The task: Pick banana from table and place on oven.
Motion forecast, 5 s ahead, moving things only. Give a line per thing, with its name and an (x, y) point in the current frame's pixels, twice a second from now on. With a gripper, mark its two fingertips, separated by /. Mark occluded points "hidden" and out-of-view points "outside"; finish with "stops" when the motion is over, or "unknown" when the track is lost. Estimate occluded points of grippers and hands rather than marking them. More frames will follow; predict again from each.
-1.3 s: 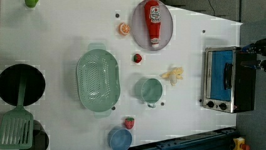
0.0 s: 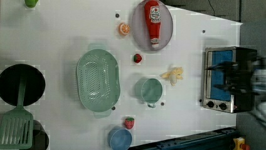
peeled toy banana: (173, 75) (173, 75) (174, 75) (184, 72) (194, 70) (212, 69) (233, 70) (255, 70) (259, 72) (253, 74) (250, 74)
black robot gripper: (206, 68)/(214, 86) (186, 71)/(193, 86) (168, 74)/(176, 86) (177, 75)/(182, 84) (185, 76)/(189, 82) (204, 76)/(207, 81) (227, 76)/(230, 80) (251, 75)/(252, 79) (258, 75)/(259, 79) (256, 76)/(257, 79) (249, 66)/(253, 73)

